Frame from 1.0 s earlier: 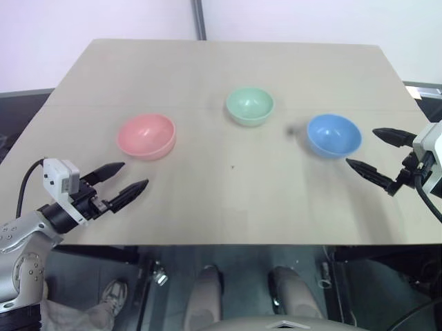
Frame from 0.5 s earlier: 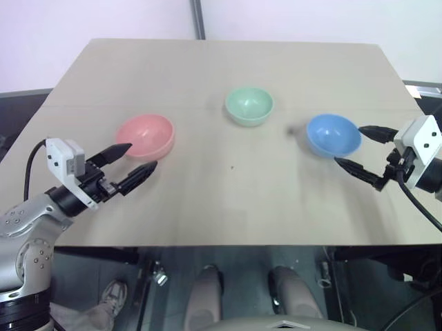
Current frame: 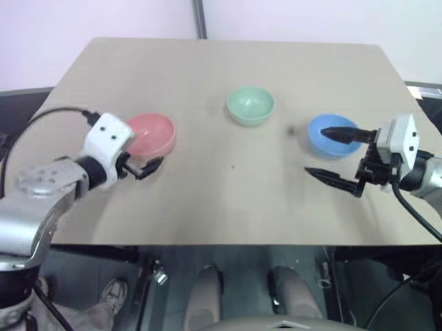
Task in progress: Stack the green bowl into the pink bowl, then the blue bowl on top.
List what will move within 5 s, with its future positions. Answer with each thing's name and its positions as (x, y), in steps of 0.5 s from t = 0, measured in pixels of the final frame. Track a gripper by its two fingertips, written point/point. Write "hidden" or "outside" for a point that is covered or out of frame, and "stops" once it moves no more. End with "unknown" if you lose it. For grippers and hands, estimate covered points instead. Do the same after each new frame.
pink bowl: (146, 137) (146, 137) (179, 144) (211, 151) (237, 157) (237, 157) (237, 157) (231, 158) stops
green bowl: (249, 106) (249, 106) (249, 106) (249, 106) (249, 106) (249, 106) (246, 105) (241, 105) (245, 97) (236, 125) (231, 157)
left gripper: (137, 141)/(164, 157) (151, 143)/(174, 161) (175, 138)/(193, 161) (199, 132)/(212, 162) (210, 128)/(222, 160) (165, 121)/(192, 144) (151, 128)/(181, 149) (143, 181)/(158, 215) (142, 179)/(160, 214) (154, 164)/(168, 198) (166, 152)/(177, 183)
right gripper: (320, 131)/(304, 168) (310, 140)/(300, 180) (318, 139)/(303, 177) (326, 137)/(307, 174) (327, 134)/(307, 169) (280, 105)/(265, 134) (258, 102)/(249, 132) (249, 112)/(249, 134) (249, 119)/(249, 126) (242, 135)/(243, 147) (238, 143)/(239, 171)

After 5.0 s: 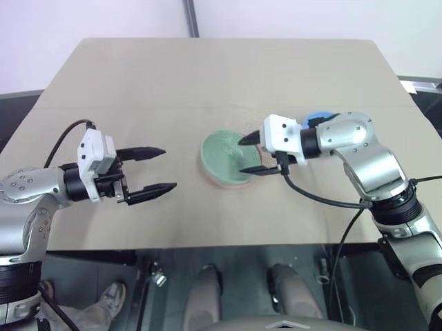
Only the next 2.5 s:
blue bowl: (327, 133) (332, 132) (336, 129) (287, 101) (255, 132) (235, 149)
left gripper: (166, 152)/(177, 183) (175, 146)/(186, 179) (180, 145)/(189, 177) (180, 145)/(190, 176) (176, 150)/(187, 180) (175, 152)/(186, 183)
right gripper: (238, 143)/(239, 171) (321, 120)/(305, 148) (327, 140)/(321, 148) (278, 123)/(267, 133) (248, 141)/(239, 161) (227, 147)/(223, 175)

